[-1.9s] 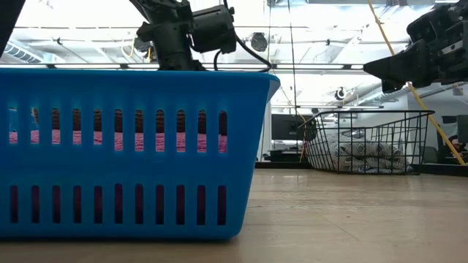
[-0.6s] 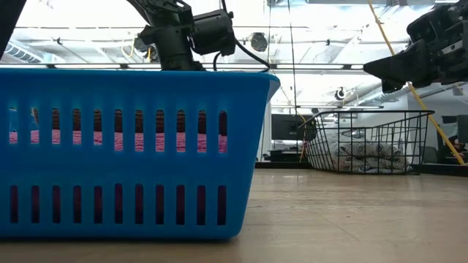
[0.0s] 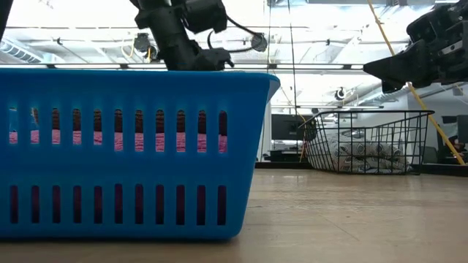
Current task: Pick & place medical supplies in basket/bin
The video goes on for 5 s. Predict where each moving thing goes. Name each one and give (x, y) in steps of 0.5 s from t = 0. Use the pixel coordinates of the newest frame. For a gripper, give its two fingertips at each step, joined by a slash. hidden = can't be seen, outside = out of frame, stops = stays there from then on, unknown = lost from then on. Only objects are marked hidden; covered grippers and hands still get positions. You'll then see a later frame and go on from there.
left gripper: (192, 129)/(205, 126) (179, 104)/(195, 101) (151, 105)/(169, 103) (154, 96)/(170, 91) (145, 104)/(159, 96) (149, 111)/(163, 104) (143, 128)/(158, 122) (131, 146)/(147, 142) (124, 154)/(140, 151) (123, 148)/(139, 146) (120, 145)/(137, 143)

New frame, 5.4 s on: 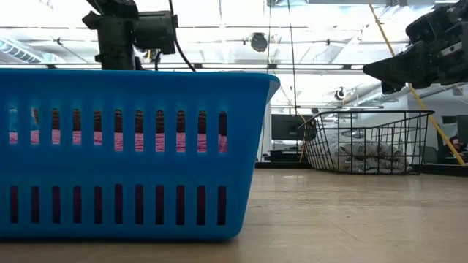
left gripper: (116, 147)/(133, 146) (116, 148)/(132, 148) (116, 149)/(133, 148) (117, 150)/(134, 150) (121, 161)/(134, 161) (129, 157)/(135, 156) stops

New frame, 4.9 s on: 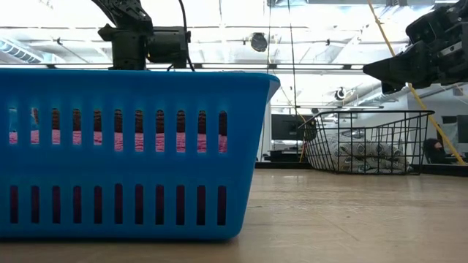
left gripper: (129, 158)/(135, 157) (129, 158)/(135, 157) (129, 158)/(135, 157) (129, 158)/(135, 157) (137, 150)/(143, 149) (171, 117)/(177, 115) (187, 112)/(193, 111) (192, 135)/(198, 133) (195, 138)/(202, 136) (192, 132)/(203, 129) (174, 101)/(185, 97)

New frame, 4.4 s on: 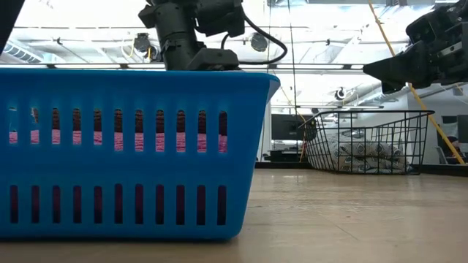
left gripper: (196, 138)/(206, 136) (178, 107)/(189, 104) (159, 76)/(171, 72) (143, 49)/(154, 41) (132, 35)/(134, 21) (118, 36)/(116, 20) (118, 54)/(117, 41) (117, 72)/(117, 62) (117, 79)/(118, 70) stops

